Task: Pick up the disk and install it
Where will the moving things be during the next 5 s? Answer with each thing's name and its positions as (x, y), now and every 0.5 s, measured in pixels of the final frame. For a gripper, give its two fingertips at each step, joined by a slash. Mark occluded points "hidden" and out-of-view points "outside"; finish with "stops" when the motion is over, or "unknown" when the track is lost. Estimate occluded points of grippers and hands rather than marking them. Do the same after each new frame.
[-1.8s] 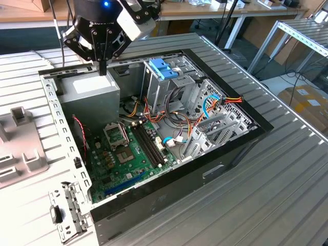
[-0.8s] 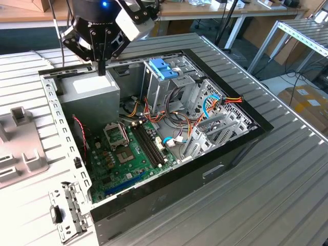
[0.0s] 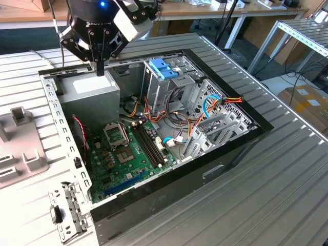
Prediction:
gripper: (102, 75)/(102, 75) (101, 76)/(101, 76) (99, 76)/(99, 76) (97, 77)/(97, 77) (95, 77)/(95, 77) (93, 78)/(92, 78) (90, 78)/(90, 78) (88, 79)/(87, 79) (86, 79)/(85, 79) (84, 80)/(84, 80) (82, 80)/(82, 80)

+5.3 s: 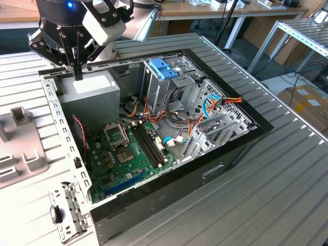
gripper: (81, 80)/(80, 80) (78, 81)/(78, 81) (76, 81)/(75, 81) (74, 82)/(73, 82) (72, 82)/(72, 82) (71, 82)/(71, 82) (70, 83)/(70, 83) (69, 83)/(69, 83) stops

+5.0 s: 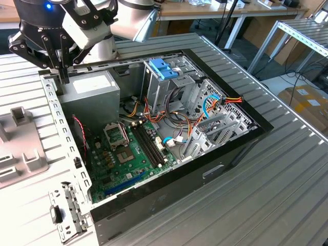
gripper: (68, 83)/(67, 84) (67, 84)/(67, 84) (67, 84)/(66, 84) (66, 84)/(66, 84) (66, 84)/(65, 84) (65, 84)/(65, 84) (65, 84)/(65, 84) (63, 85)/(63, 85) (62, 85)/(62, 85) (60, 86)/(60, 86) (59, 86)/(58, 86)

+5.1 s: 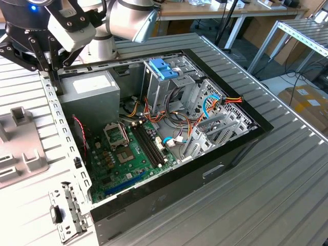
gripper: (58, 86)/(58, 86) (57, 86)/(57, 87) (56, 87)/(55, 87) (55, 87)/(54, 87) (54, 87)/(53, 87) (52, 88)/(52, 88) (50, 88)/(50, 88) (48, 89)/(47, 89) (45, 89)/(45, 89) (44, 90)/(43, 90) (42, 90)/(42, 90)

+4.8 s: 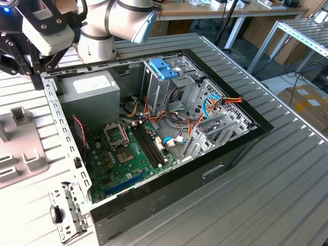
gripper: (43, 90)/(42, 90) (41, 90)/(40, 91) (39, 91)/(38, 91) (37, 91)/(37, 91) (35, 92)/(35, 92) (33, 92)/(33, 92) (31, 93)/(31, 93) (28, 94)/(28, 94) (25, 94)/(25, 94) (22, 95)/(21, 95) (19, 93)/(19, 93)

